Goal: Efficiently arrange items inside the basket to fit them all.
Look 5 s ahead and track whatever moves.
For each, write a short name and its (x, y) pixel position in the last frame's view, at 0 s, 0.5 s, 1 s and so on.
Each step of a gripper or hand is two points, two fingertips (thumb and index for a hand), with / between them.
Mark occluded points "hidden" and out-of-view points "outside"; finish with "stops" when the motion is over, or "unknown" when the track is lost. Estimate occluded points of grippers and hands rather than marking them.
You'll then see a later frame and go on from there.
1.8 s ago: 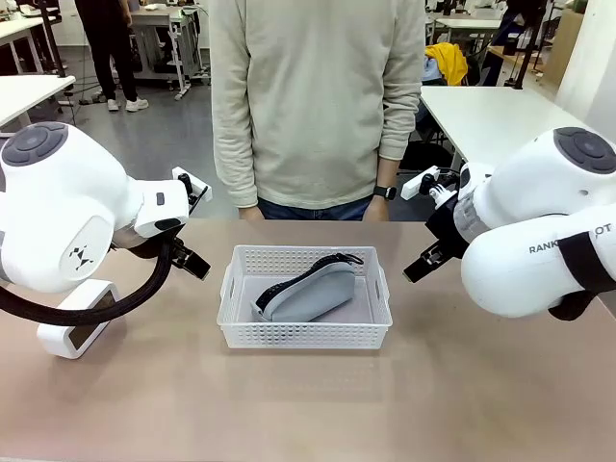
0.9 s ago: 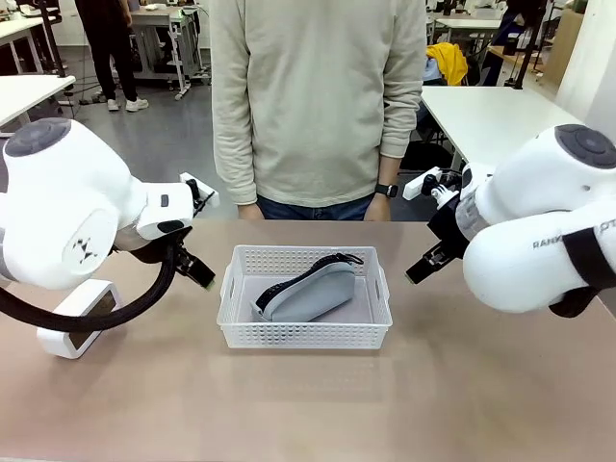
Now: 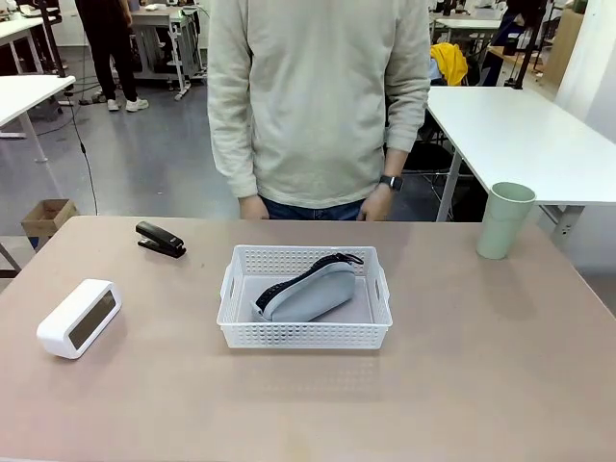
gray zippered pencil case: (306, 292) (321, 290) (335, 289) (349, 288) stops
hand on the left: (268, 220)/(261, 231) (301, 241)/(295, 259) (335, 262)/(329, 287) (369, 283)/(363, 315) (321, 261)/(315, 285) (273, 239)/(267, 255) (243, 226)/(236, 238) (239, 228)/(232, 240) (239, 227)/(232, 239) (253, 225)/(246, 237) (266, 223)/(259, 235)
hand on the right: (358, 218)/(365, 229) (355, 224)/(365, 237) (352, 230)/(365, 246) (348, 236)/(365, 254) (351, 231)/(363, 246) (354, 225)/(362, 239) (353, 222)/(358, 233) (349, 220)/(354, 232) (347, 221)/(353, 233) (356, 221)/(362, 233) (365, 221)/(369, 233)
robot's left gripper: outside outside outside outside outside outside outside (11, 248)/outside (19, 251)/outside (81, 284)/(39, 269) (75, 290)/(34, 274)

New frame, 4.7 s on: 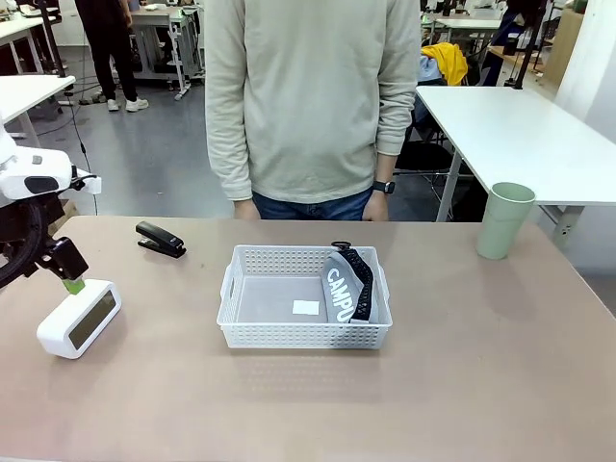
white digital clock: (80, 319) (80, 319) (80, 319) (80, 319) (80, 319) (82, 319) (75, 306) (52, 271) (13, 218) (20, 227) (111, 233)
hand on the left: (260, 224)/(253, 236) (269, 222)/(263, 234) (271, 222)/(265, 234) (271, 222)/(265, 234) (271, 222)/(265, 234) (276, 222)/(269, 233) (274, 223)/(266, 235) (261, 225)/(254, 237) stops
robot's left gripper: (76, 290)/(34, 273) (77, 296)/(36, 282) (94, 315)/(54, 304) (104, 331)/(64, 321) (103, 330)/(73, 322) (95, 329)/(85, 326) (101, 329)/(79, 323) (68, 280)/(46, 271) (24, 231)/(2, 223) (35, 238)/(13, 230) (228, 246)/(215, 228)

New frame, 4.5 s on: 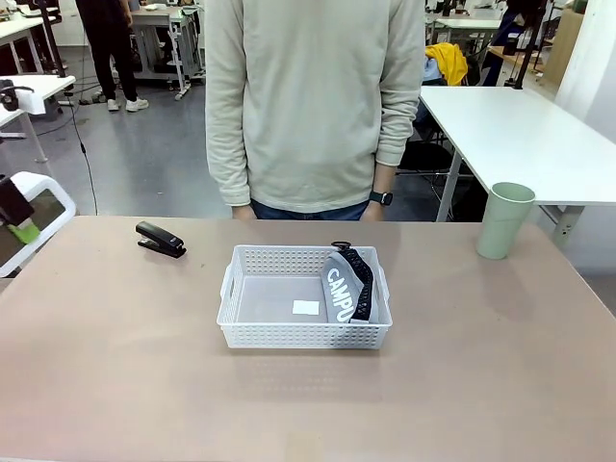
white digital clock: (20, 227) (111, 233) (202, 239) (278, 251) (290, 275) (294, 290) (291, 291) (290, 297) stops
hand on the left: (257, 227)/(250, 239) (259, 228)/(252, 239) (260, 228)/(254, 239) (262, 228)/(255, 240) (262, 228)/(256, 240) (263, 228)/(256, 240) (262, 228)/(255, 240) (260, 228)/(253, 240) (256, 227)/(249, 239) (264, 215)/(260, 226) (276, 210)/(276, 223)
hand on the right: (360, 227)/(365, 239) (362, 227)/(367, 238) (363, 226)/(368, 238) (365, 226)/(370, 238) (364, 227)/(368, 238) (363, 227)/(368, 239) (362, 227)/(367, 239) (362, 226)/(367, 238) (363, 225)/(368, 237) (346, 206)/(351, 216) (321, 194)/(325, 206)
robot's left gripper: (35, 238)/(13, 230) (228, 246)/(215, 228) (282, 259)/(269, 244) (288, 268)/(276, 254) (310, 297)/(296, 284) (303, 300)/(289, 288) (303, 302)/(283, 286) (304, 303)/(280, 284) (304, 297)/(277, 276) (258, 238)/(229, 223) (142, 223)/(123, 237)

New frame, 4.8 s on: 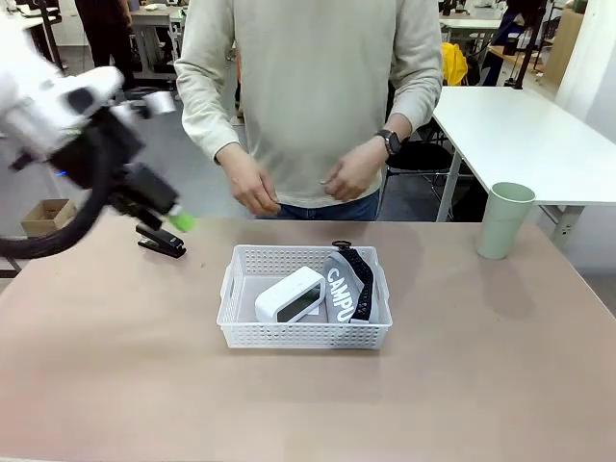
white digital clock: (290, 297) (288, 305) (287, 313) (286, 320) stops
hand on the left: (277, 200)/(278, 211) (274, 226)/(273, 240) (272, 251)/(268, 270) (268, 244)/(263, 260) (251, 212)/(246, 220) (238, 230)/(231, 241) (235, 230)/(228, 241) (236, 228)/(229, 240) (243, 228)/(236, 239) (249, 227)/(242, 239) (256, 227)/(249, 238)
hand on the right: (322, 182)/(326, 192) (318, 213)/(322, 227) (313, 244)/(317, 262) (318, 241)/(322, 258) (341, 205)/(347, 215) (346, 221)/(352, 232) (346, 222)/(352, 233) (347, 222)/(353, 234) (352, 223)/(357, 234) (356, 223)/(361, 234) (361, 223)/(366, 235)
robot's left gripper: (191, 227)/(165, 225) (35, 209)/(46, 242) outside outside outside (56, 233)/(80, 254) (112, 237)/(128, 254) (137, 186)/(125, 204) (168, 187)/(134, 191) (168, 187)/(134, 191) (169, 193)/(132, 194)

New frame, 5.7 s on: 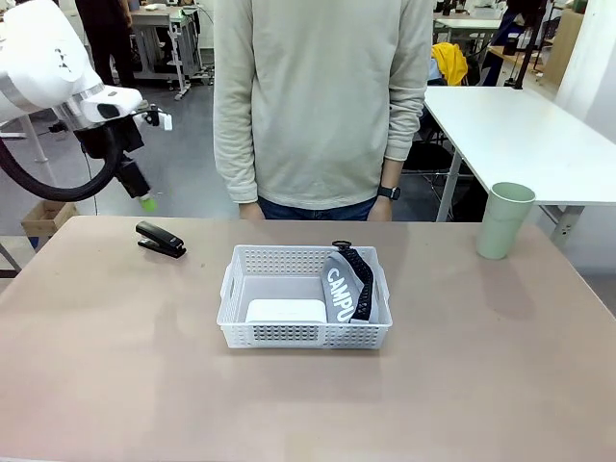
black stapler: (161, 240) (161, 240) (161, 240) (161, 240) (161, 240) (161, 240) (161, 240) (161, 240) (160, 241) (158, 238) (139, 217)
robot's left gripper: (151, 209)/(139, 196) (130, 229)/(155, 210) (131, 227)/(159, 207) (134, 232)/(162, 212) (135, 250)/(165, 232) (143, 248)/(169, 229) (148, 252)/(173, 232) (157, 252)/(168, 244) (162, 250)/(164, 247) (158, 251)/(167, 244) (135, 216)/(144, 207)

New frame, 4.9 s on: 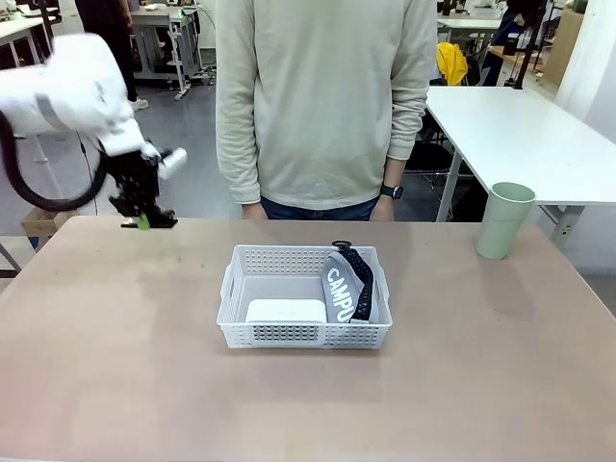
black stapler: (149, 218) (96, 215) (102, 217) (180, 223) (259, 230) (266, 248) (280, 268) (285, 275) (288, 282) stops
hand on the left: (269, 227)/(262, 239) (268, 227)/(261, 239) (268, 227)/(261, 239) (268, 227)/(261, 239) (268, 227)/(261, 239) (268, 227)/(261, 239) (269, 227)/(262, 239) (270, 227)/(264, 239) (270, 227)/(264, 239) (272, 232)/(267, 245) (277, 244)/(275, 261)
hand on the right: (370, 222)/(374, 234) (369, 222)/(373, 234) (369, 222)/(373, 234) (369, 222)/(373, 234) (369, 222)/(373, 234) (369, 222)/(374, 234) (370, 222)/(375, 234) (371, 222)/(375, 234) (371, 222)/(375, 234) (358, 226)/(363, 239) (328, 236)/(332, 251)
robot's left gripper: (145, 226)/(153, 218) (94, 229)/(104, 217) (99, 230)/(110, 218) (202, 234)/(208, 222) (259, 245)/(261, 234) (267, 257)/(264, 246) (290, 279)/(281, 269) (292, 290)/(282, 277) (294, 286)/(279, 265) (297, 277)/(277, 251) (224, 205)/(201, 192)

